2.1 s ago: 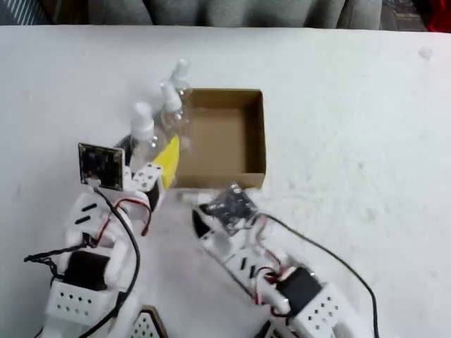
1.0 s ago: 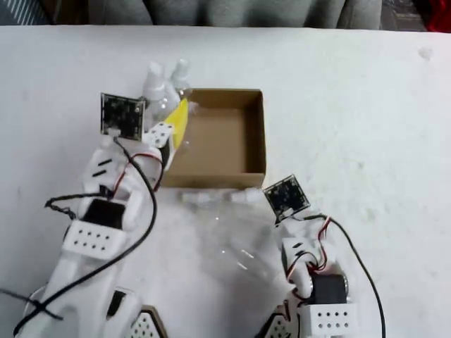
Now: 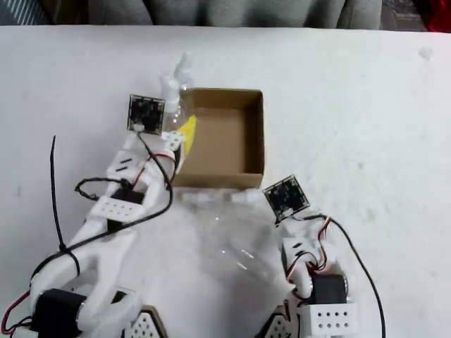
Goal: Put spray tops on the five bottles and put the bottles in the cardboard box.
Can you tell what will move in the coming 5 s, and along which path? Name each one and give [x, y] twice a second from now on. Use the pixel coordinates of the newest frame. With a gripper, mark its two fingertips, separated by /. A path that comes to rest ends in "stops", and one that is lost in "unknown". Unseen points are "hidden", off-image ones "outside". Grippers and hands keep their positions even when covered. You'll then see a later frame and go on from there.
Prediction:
clear bottle with white spray top: [175, 118] [174, 122] [175, 125] [178, 129] [177, 131] [177, 134] [179, 139] stops
left gripper: [161, 113]/[195, 115] [161, 119]/[195, 123] [162, 123]/[195, 127] [164, 125]/[196, 127] [164, 127]/[195, 130] [163, 130]/[199, 136] [162, 133]/[210, 147] [161, 134]/[215, 151] [158, 136]/[213, 156] [150, 151]/[207, 177] [144, 180]/[198, 209]

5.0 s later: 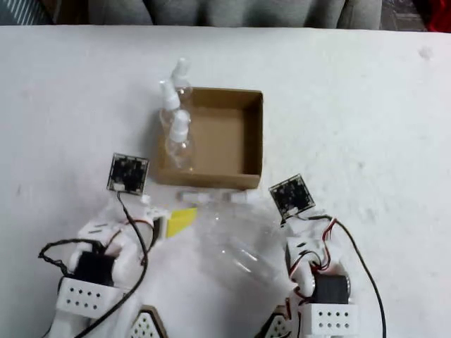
clear plastic bottle: [243, 227] [243, 227] [243, 227] [243, 227] [243, 228] [248, 224] hidden hidden hidden [378, 206] [378, 206]
clear plastic bottle: [250, 263] [245, 267] [243, 269] [242, 269] [246, 261] stops
left gripper: [144, 180]/[198, 209] [146, 195]/[167, 206] [146, 202]/[153, 204] [144, 202]/[151, 205] [144, 202]/[151, 205] [144, 202]/[151, 205] [144, 201]/[150, 204] [144, 202]/[150, 204] [144, 202]/[151, 205] [140, 202]/[147, 205] [121, 202]/[129, 204]
right gripper: [284, 215]/[292, 211] [266, 231]/[274, 204] [249, 240]/[255, 197] [231, 243]/[235, 189] [229, 239]/[233, 192] [250, 232]/[256, 204] [333, 206]/[354, 185] [362, 217]/[385, 198] [354, 215]/[379, 191] [302, 219]/[322, 188] [225, 231]/[239, 204]

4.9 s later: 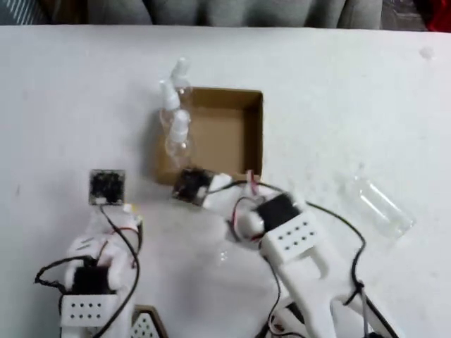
clear plastic bottle: [247, 263] [247, 263] [247, 263] [247, 263] [245, 269] [238, 282] [227, 300] [217, 315] stops
left gripper: [124, 202]/[132, 204] [111, 202]/[118, 204] [110, 201]/[118, 203] [110, 201]/[118, 203] [110, 201]/[118, 202] [111, 201]/[119, 202] [113, 201]/[121, 202] [115, 199]/[124, 201] [121, 192]/[130, 194] [146, 190]/[155, 193] [179, 202]/[211, 207]
right gripper: [230, 230]/[245, 203] [204, 238]/[217, 210] [198, 224]/[210, 199] [194, 218]/[205, 194] [191, 210]/[204, 195] [193, 204]/[207, 196] [198, 204]/[216, 196] [216, 203]/[235, 196] [280, 201]/[299, 197] stops

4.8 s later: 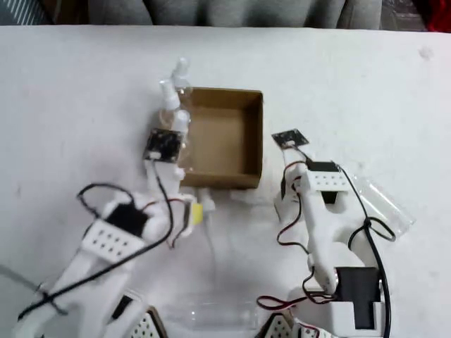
clear bottle with white spray top: [180, 140] [180, 140] [183, 134] [184, 134] [189, 134] stops
white spray top with tube: [209, 218] [209, 218] [208, 218] [200, 218] [199, 218] [199, 218] [199, 218] [199, 218] [199, 218] hidden hidden
left gripper: [173, 203]/[202, 211] [189, 200]/[225, 201] [195, 199]/[227, 198] [198, 198]/[211, 197] [200, 198]/[211, 197] [200, 198]/[211, 197] [200, 198]/[211, 197] [200, 198]/[211, 197] [200, 198]/[211, 197] [198, 198]/[209, 197] [195, 197]/[207, 198]
right gripper: [280, 204]/[299, 199] [280, 204]/[299, 199] [280, 204]/[299, 199] [290, 204]/[309, 198] [331, 202]/[355, 192] [358, 197]/[392, 186] [359, 204]/[392, 191] [364, 201]/[393, 187] [381, 188]/[408, 174] [380, 174]/[409, 164] [362, 163]/[393, 156]

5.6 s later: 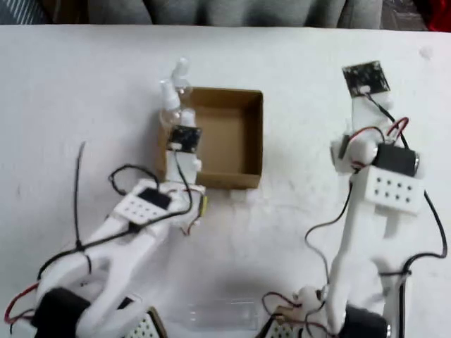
clear plastic bottle: hidden [304, 144] [251, 178] [201, 212] [186, 234] stops
white spray top with tube: hidden hidden hidden [49, 143] [21, 129] [71, 110] [96, 119] [111, 136] [133, 155] [169, 181] [171, 188]
left gripper: [192, 196]/[204, 198] [153, 169]/[167, 169] [94, 153]/[110, 146] [38, 136]/[54, 124] [5, 115]/[9, 102] [47, 93]/[69, 77] [73, 104]/[99, 88] [93, 122]/[116, 108] [119, 144]/[141, 133] [160, 171]/[183, 166] [162, 178]/[185, 175]
right gripper: [341, 150]/[375, 146] [280, 130]/[320, 129] [221, 166]/[252, 154] [170, 204]/[192, 181] [156, 234]/[172, 208] [154, 239]/[170, 213] stops

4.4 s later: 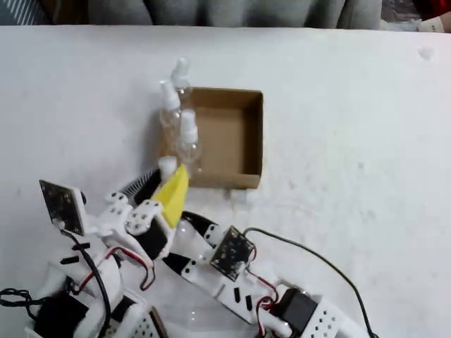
clear plastic bottle: [185, 237] [185, 237] [184, 235] [184, 234] [184, 233] [185, 232] [189, 231] [204, 213] [219, 195] [231, 178] [225, 169]
white spray top with tube: [168, 179] [170, 187] [173, 192] [176, 196] [177, 198] [178, 199] [182, 204] [203, 186] [225, 167] [244, 151] [241, 134]
left gripper: [159, 169]/[183, 164] [161, 177]/[185, 174] [166, 182]/[189, 179] [168, 184]/[191, 184] [170, 185]/[192, 187] [171, 186]/[193, 187] [173, 189]/[228, 218] [175, 191]/[212, 210] [178, 193]/[195, 202] [192, 202]/[196, 206] [211, 208]/[216, 213]
right gripper: [154, 239]/[173, 213] [154, 239]/[173, 213] [155, 237]/[173, 211] [156, 235]/[175, 209] [156, 234]/[175, 208] [156, 232]/[177, 207] [161, 227]/[184, 202] [178, 205]/[207, 187] [196, 184]/[230, 172] [210, 164]/[249, 156] [204, 152]/[245, 144]

